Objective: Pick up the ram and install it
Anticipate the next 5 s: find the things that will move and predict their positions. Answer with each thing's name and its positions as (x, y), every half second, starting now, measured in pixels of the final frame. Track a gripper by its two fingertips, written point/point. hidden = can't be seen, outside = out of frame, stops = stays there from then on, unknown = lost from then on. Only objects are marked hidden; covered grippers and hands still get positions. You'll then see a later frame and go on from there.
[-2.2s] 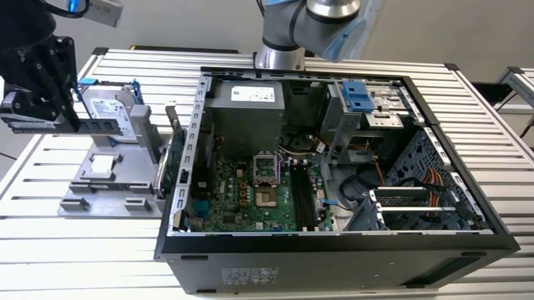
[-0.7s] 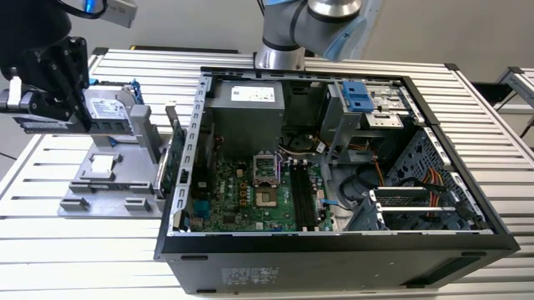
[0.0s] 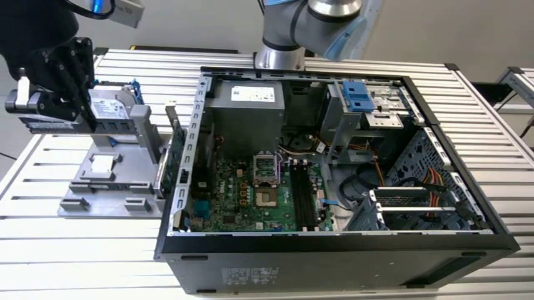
RAM stick: (79, 126) (84, 126) (89, 126) (94, 126) (100, 126) (106, 127) (112, 127) (118, 127) (124, 127) (129, 127) (134, 127)
gripper: (89, 128)/(89, 128) (93, 128)/(93, 128) (97, 128)/(97, 128) (103, 128)/(103, 128) (109, 128)/(109, 128) (114, 128)/(114, 128) (120, 128)/(120, 128) (126, 128)/(126, 128) (132, 129)/(132, 129) (138, 129)/(138, 129) (144, 129)/(144, 129)

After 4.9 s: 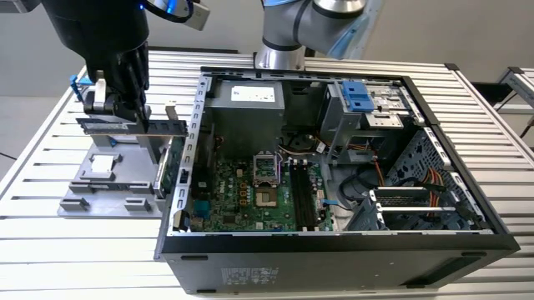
RAM stick: (133, 127) (140, 127) (147, 127) (152, 127) (158, 127) (164, 127) (170, 127) (176, 127) (182, 127) (188, 127) (194, 127)
gripper: (143, 129)/(143, 129) (149, 129)/(149, 129) (155, 129)/(155, 129) (161, 129)/(161, 129) (166, 129)/(166, 129) (172, 129)/(172, 129) (178, 129)/(178, 129) (184, 129)/(184, 129) (190, 130)/(190, 130) (196, 130)/(196, 130) (201, 130)/(201, 130)

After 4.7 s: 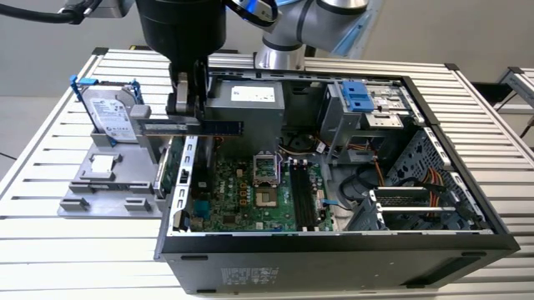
RAM stick: (190, 127) (196, 127) (202, 127) (207, 127) (213, 127) (218, 128) (223, 128) (228, 128) (233, 128) (237, 128) (242, 128)
gripper: (198, 130)/(198, 130) (203, 130)/(203, 130) (208, 130)/(208, 130) (213, 130)/(213, 130) (218, 130)/(218, 130) (223, 130)/(223, 130) (228, 130)/(228, 130) (234, 130)/(234, 130) (239, 130)/(239, 130) (243, 130)/(243, 130) (248, 130)/(248, 130)

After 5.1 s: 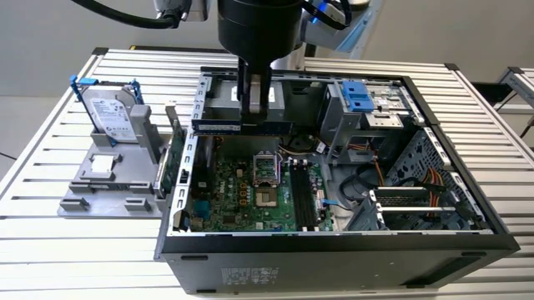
RAM stick: (243, 128) (248, 128) (255, 128) (262, 128) (268, 128) (274, 128) (279, 128) (284, 128) (289, 128) (294, 128) (300, 128)
gripper: (249, 130)/(249, 130) (253, 130)/(253, 130) (260, 130)/(260, 130) (267, 131)/(267, 131) (274, 131)/(274, 131) (280, 131)/(280, 131) (284, 131)/(284, 131) (289, 131)/(289, 131) (294, 131)/(294, 131) (299, 131)/(299, 131) (304, 131)/(304, 131)

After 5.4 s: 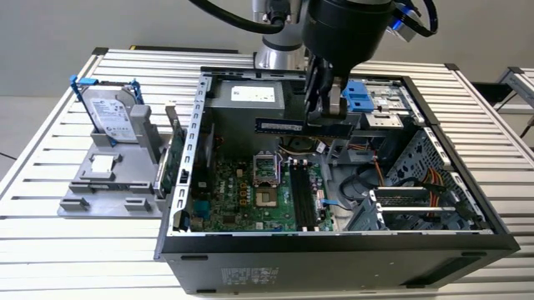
RAM stick: (304, 128) (309, 128) (314, 128) (320, 128) (323, 128) (327, 128) (328, 127) (328, 125) (327, 122) (327, 119) (326, 117)
gripper: (308, 131)/(308, 131) (313, 131)/(313, 131) (318, 131)/(318, 131) (323, 131)/(323, 131) (329, 131)/(329, 131) (332, 131)/(332, 131) (333, 131)/(333, 131) (333, 131)/(333, 131) (333, 131)/(333, 131) (332, 126)/(332, 126) (330, 119)/(330, 119)

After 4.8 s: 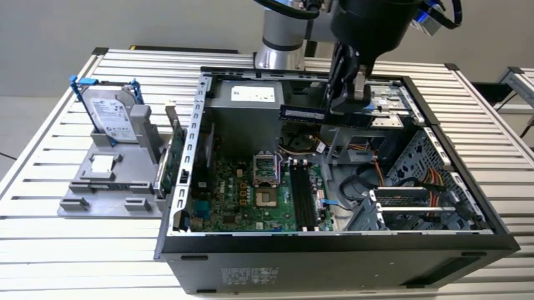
RAM stick: (326, 118) (326, 116) (326, 113) (325, 109) (324, 106) stops
gripper: (330, 121)/(330, 121) (329, 118)/(329, 118) (329, 116)/(329, 116) (327, 112)/(327, 112) (327, 108)/(327, 108) stops

